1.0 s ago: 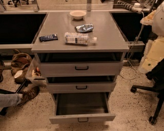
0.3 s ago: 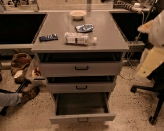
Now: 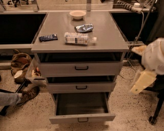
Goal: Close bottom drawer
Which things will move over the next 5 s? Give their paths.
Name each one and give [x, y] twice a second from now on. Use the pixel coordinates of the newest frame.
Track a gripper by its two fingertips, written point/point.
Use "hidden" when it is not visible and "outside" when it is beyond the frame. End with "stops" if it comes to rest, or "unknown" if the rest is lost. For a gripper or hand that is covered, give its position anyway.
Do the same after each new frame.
robot gripper: [132, 50]/[130, 93] [121, 70]/[118, 106] [118, 77]/[113, 111] [115, 82]/[108, 114] [109, 92]/[100, 119] [103, 100]/[95, 126] [100, 110]/[92, 130] [99, 111]/[91, 130] [97, 115]/[90, 130] [97, 118]/[90, 130] [95, 116]/[89, 130]

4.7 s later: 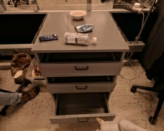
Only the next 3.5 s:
gray drawer with black handle: [82, 108] [82, 106] [82, 103] [82, 102] [82, 99] [82, 96] [81, 93] [81, 93]
robot gripper: [97, 118]/[90, 130] [94, 115]/[88, 130] [92, 112]/[86, 129] [90, 110]/[85, 128] [90, 107]/[84, 124] [88, 102]/[83, 119] [84, 99]/[80, 113] [84, 98]/[80, 112]

